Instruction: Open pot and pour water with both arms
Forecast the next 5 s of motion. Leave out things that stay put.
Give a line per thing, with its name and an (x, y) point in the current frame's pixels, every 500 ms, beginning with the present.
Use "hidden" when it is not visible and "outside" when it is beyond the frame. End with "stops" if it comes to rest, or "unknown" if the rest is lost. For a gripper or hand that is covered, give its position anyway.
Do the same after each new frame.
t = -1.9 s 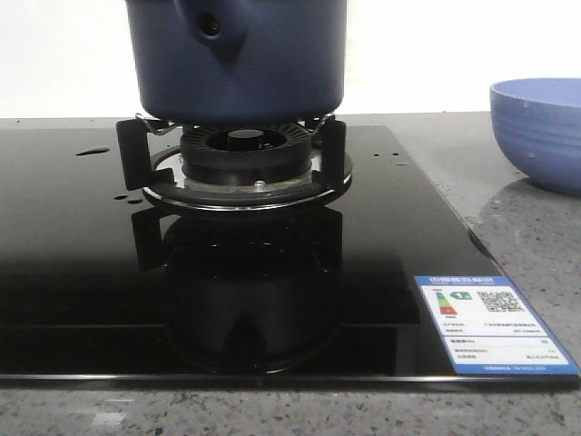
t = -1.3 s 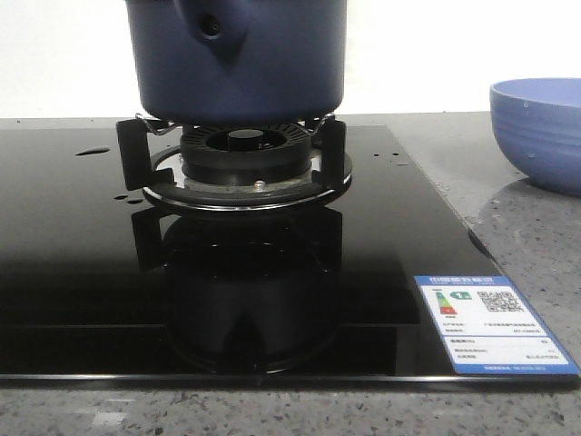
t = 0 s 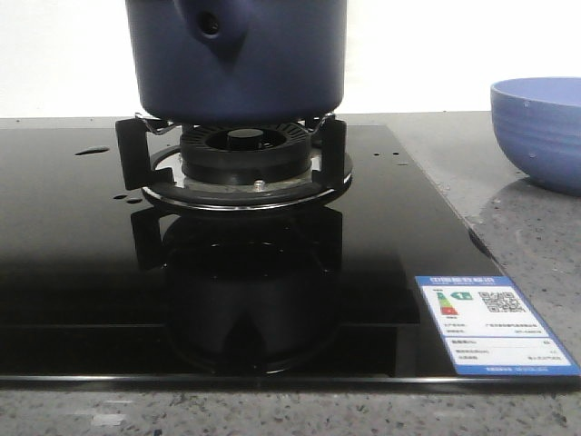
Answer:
light blue bowl: (546, 134) (546, 134) (546, 134) (546, 134) (546, 134) (546, 134) (546, 134) (546, 134) (546, 134) (542, 136) (527, 68)

